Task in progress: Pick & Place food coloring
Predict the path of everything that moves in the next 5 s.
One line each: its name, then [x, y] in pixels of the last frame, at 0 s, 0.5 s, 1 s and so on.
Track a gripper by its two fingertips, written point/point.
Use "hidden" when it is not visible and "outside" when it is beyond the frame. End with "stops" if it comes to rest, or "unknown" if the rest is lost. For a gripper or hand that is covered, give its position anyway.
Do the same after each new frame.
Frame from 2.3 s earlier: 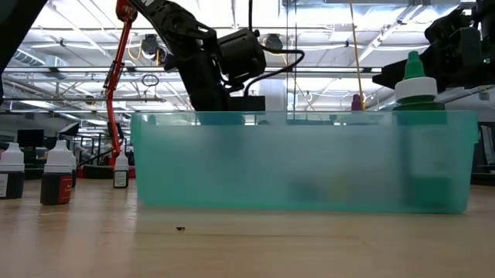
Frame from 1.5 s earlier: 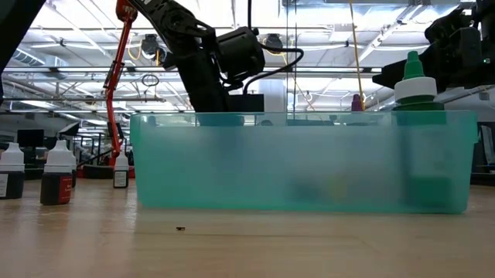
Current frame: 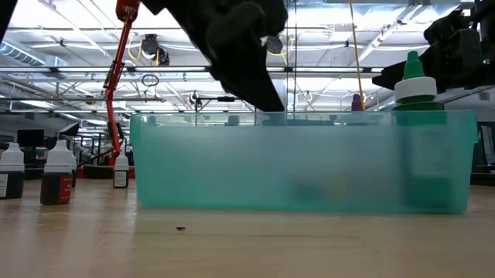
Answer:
robot's left gripper: [285, 113]/[287, 111] [300, 150]/[302, 150] [296, 169]/[298, 170] [295, 173]/[299, 175] [237, 115]/[239, 109] [130, 96]/[118, 87] [117, 107]/[124, 102] [90, 153]/[94, 150] [78, 154]/[74, 150] [84, 153]/[81, 150] [73, 179]/[66, 182]

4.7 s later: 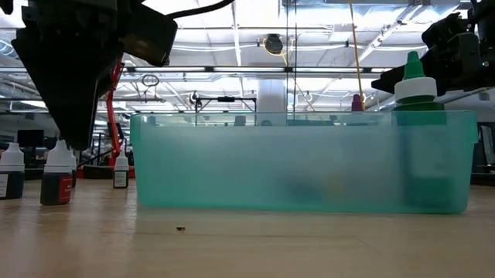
red-label food coloring bottle: [57, 174] [57, 174] [57, 174] [57, 174] [57, 174] [88, 154] [166, 103] [243, 53] hidden hidden hidden
robot's left gripper: [88, 156]/[84, 154] [73, 182]/[66, 185] [83, 180]/[78, 184] [76, 181]/[70, 184] [75, 181]/[69, 184] [74, 182]/[71, 183] [99, 78]/[95, 75] [253, 34]/[256, 27] [285, 158]/[287, 159] [292, 188]/[296, 191] [288, 194]/[291, 197]

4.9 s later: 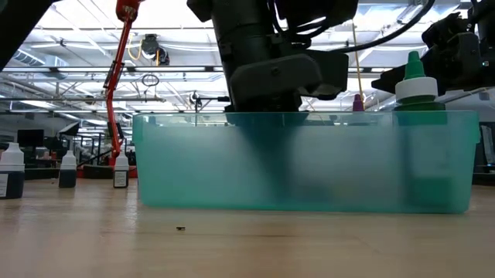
robot's left gripper: [288, 197]/[292, 200] [295, 150]/[299, 148] [275, 50]/[277, 39] [138, 27]/[128, 20] [101, 63]/[99, 62] [41, 92]/[46, 84] [5, 148]/[8, 145] [40, 145]/[41, 141] [197, 106]/[198, 102] [229, 156]/[226, 156] [232, 190]/[229, 191]

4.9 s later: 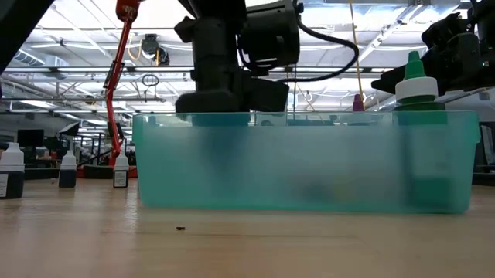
white-label food coloring bottle: [121, 171] [121, 171] [121, 171] [121, 171] [121, 171] [121, 171] [121, 171] [121, 171] [134, 154] [169, 113] [196, 80]
robot's left gripper: [232, 189]/[230, 191] [230, 190]/[229, 191] [230, 187]/[227, 189] [207, 121]/[206, 112] [143, 134]/[151, 131] [123, 168]/[135, 171] [116, 181]/[129, 183] [122, 182]/[134, 183] [125, 182]/[127, 182] [162, 111]/[162, 107] [221, 98]/[222, 94]

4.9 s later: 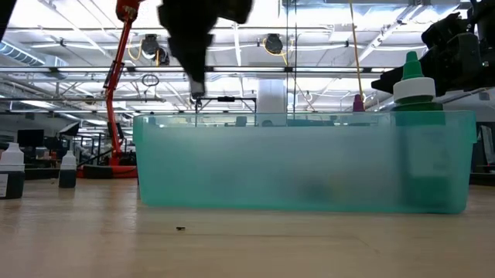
robot's left gripper: [206, 89]/[207, 86] [262, 133]/[263, 132] [275, 156]/[277, 156] [270, 180]/[272, 181] [267, 178]/[272, 177] [239, 117]/[241, 116] [132, 75]/[143, 74] [75, 130]/[88, 131] [74, 157]/[87, 159] [69, 159]/[82, 161] [64, 171]/[76, 177]

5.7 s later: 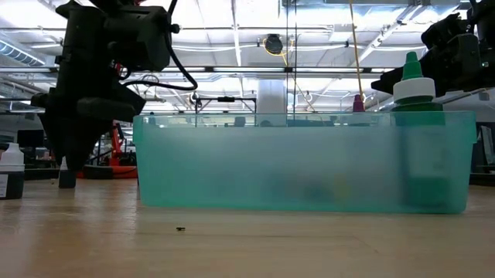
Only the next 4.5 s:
dark food coloring bottle with white cap: [68, 170] [114, 127] [151, 92] hidden hidden hidden hidden hidden hidden hidden
robot's left gripper: [64, 171]/[75, 176] [76, 171]/[79, 172] [179, 71]/[181, 69] [246, 109]/[248, 108] [259, 170]/[261, 171] [259, 179]/[263, 180] [258, 168]/[263, 168] [216, 87]/[221, 81] [82, 80]/[99, 75] [11, 151]/[27, 152]

